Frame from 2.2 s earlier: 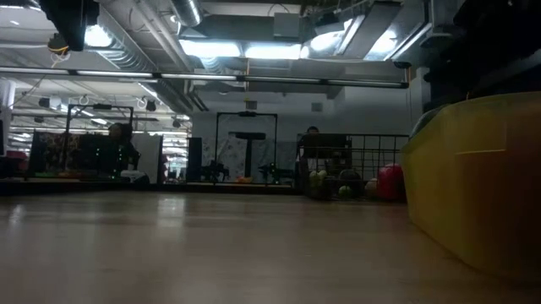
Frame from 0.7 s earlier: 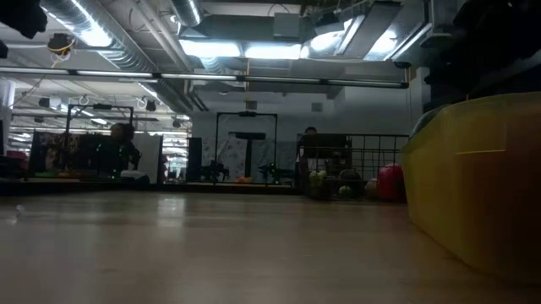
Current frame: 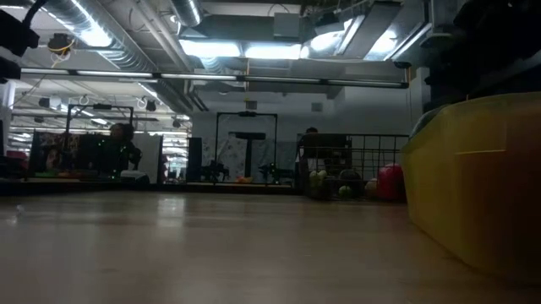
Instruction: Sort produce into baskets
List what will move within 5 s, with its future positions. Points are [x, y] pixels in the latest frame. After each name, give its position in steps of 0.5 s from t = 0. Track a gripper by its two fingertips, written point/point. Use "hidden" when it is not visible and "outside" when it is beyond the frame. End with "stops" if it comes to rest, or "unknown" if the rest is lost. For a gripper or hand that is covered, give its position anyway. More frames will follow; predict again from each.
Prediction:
green leafy vegetable: hidden hidden hidden hidden [108, 123] [293, 61] [335, 86] [335, 93] [335, 100] [336, 105] [338, 128]
robot's left gripper: outside outside outside outside [169, 126]/[172, 92] [290, 61]/[305, 35] [332, 89]/[352, 75] [330, 105]/[349, 92] [330, 104]/[349, 91] [331, 106]/[351, 92] [329, 110]/[349, 96]
robot's right gripper: [443, 62]/[429, 83] [443, 62]/[429, 83] [443, 62]/[429, 83] [443, 62]/[429, 83] [443, 62]/[429, 83] [443, 62]/[429, 83] [455, 13]/[430, 40] outside/[444, 22] [455, 31]/[430, 54] [433, 77]/[419, 94] [431, 83]/[418, 98]

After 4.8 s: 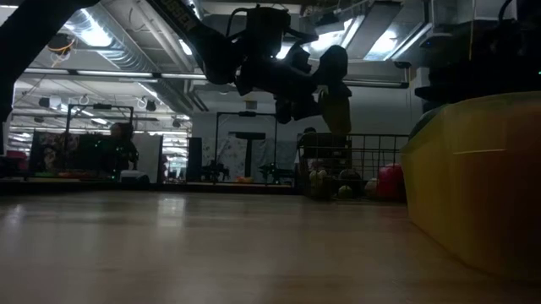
green leafy vegetable: [336, 107] [342, 160] [359, 185] stops
robot's left gripper: [330, 108]/[351, 93] [327, 106]/[352, 91] [346, 52]/[361, 28] [280, 39]/[284, 0] [28, 30]/outside outside outside outside outside outside outside/[24, 113]

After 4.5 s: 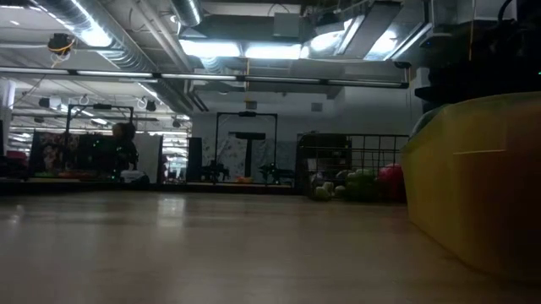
robot's left gripper: outside outside/[24, 113] [295, 77]/[308, 26] [453, 20]/outside [522, 53]/outside [499, 43]/outside [404, 43]/outside [335, 78]/[337, 73] [267, 68]/[267, 68] [169, 70]/[169, 70] [141, 61]/[141, 61]

